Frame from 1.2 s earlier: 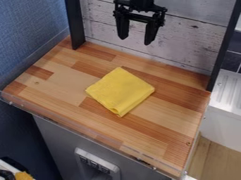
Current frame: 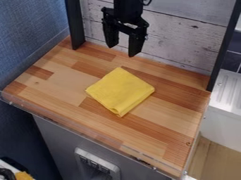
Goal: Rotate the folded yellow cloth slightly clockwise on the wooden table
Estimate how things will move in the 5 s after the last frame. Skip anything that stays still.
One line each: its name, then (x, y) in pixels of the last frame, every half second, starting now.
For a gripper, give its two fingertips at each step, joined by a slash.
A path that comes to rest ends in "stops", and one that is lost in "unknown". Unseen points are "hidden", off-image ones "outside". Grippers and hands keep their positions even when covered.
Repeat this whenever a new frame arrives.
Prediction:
folded yellow cloth: (120, 91) (120, 91) (120, 91) (120, 91) (120, 91) (120, 88) (116, 87) (113, 87) stops
black robot gripper: (111, 47)/(131, 56) (115, 59)/(129, 65) (119, 70)/(127, 74) (122, 81)/(126, 82) (125, 90)/(128, 91) (124, 87)/(127, 88) (116, 75)/(131, 80) (112, 65)/(135, 71) (114, 62)/(138, 69) (116, 65)/(141, 72) (115, 65)/(140, 71)

